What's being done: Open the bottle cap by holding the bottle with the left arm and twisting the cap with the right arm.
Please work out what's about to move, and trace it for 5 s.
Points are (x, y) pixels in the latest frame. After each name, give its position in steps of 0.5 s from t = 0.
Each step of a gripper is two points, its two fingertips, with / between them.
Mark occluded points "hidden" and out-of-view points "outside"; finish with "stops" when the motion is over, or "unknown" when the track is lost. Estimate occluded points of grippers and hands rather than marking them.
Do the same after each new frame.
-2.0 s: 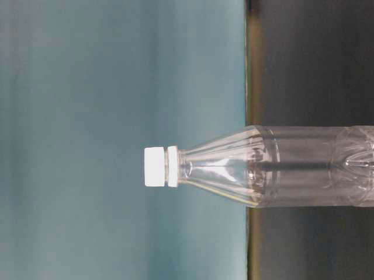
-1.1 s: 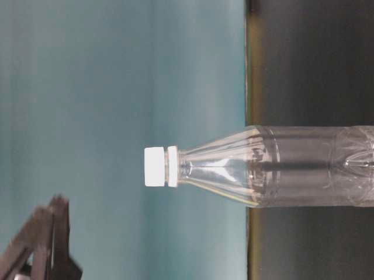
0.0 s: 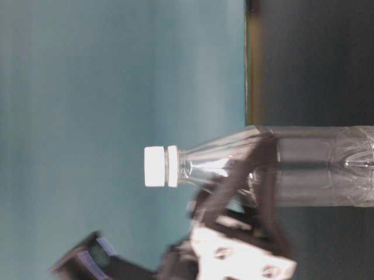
left gripper: outside outside outside outside (99, 103)/(70, 149) (134, 142)/(111, 204) (163, 141)/(150, 195) (164, 147)/(155, 180) (160, 158)/(157, 167) (156, 172)/(161, 159) (155, 179)/(166, 153)
right gripper: (272, 136)/(258, 155) (318, 137)/(302, 151) (365, 138)/(345, 147) (373, 137)/(354, 146) (373, 137)/(354, 146) (373, 139)/(354, 148) stops

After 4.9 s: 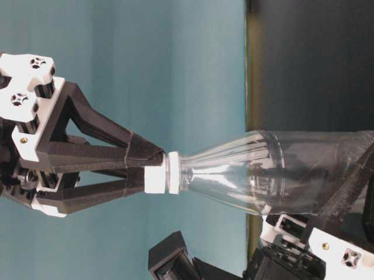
left gripper: (155, 179)/(164, 157) (155, 178)/(173, 142) (153, 173)/(170, 142) (146, 161)/(148, 166) (139, 150)/(127, 191) (149, 148)/(135, 203) (165, 153)/(158, 195) (166, 159)/(165, 185) (162, 170)/(165, 179) (161, 186)/(166, 173) (161, 185)/(167, 159)

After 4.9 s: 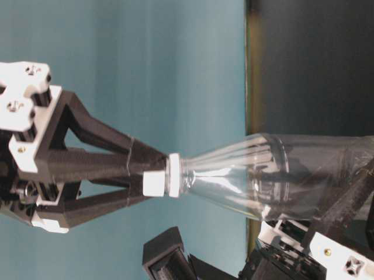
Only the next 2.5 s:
white bottle cap: (154, 176) (153, 163) (153, 163) (154, 169) (154, 175) (154, 179)
left gripper: (160, 186)/(167, 162) (162, 179)/(168, 147) (162, 179)/(168, 146) (150, 185)/(156, 138) (87, 152)/(111, 114) (38, 125)/(75, 95)

